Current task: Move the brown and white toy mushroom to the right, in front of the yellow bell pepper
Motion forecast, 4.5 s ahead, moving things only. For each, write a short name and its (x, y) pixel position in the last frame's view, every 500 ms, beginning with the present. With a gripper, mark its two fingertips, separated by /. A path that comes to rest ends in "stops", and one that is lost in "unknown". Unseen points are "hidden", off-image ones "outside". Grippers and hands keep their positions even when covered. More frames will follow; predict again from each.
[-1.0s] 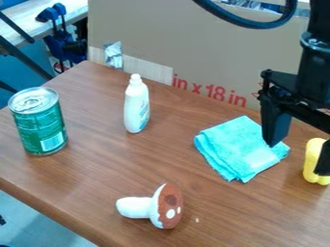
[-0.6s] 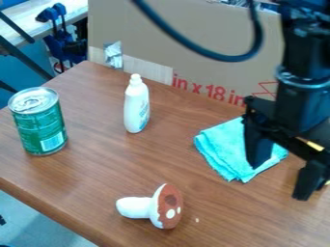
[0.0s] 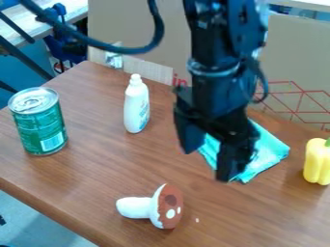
brown and white toy mushroom: (153, 207) (153, 207) (153, 207) (153, 208) (154, 209) (181, 213) (225, 220) (269, 227) (297, 229) (301, 226)
black robot gripper: (188, 153)/(223, 180) (155, 162)/(194, 185) (127, 183)/(164, 203) (135, 190)/(170, 209) (143, 197)/(177, 215) (173, 204)/(206, 223) (219, 212)/(252, 231) (264, 219)/(298, 239) (294, 221)/(327, 242) (299, 214)/(328, 236)

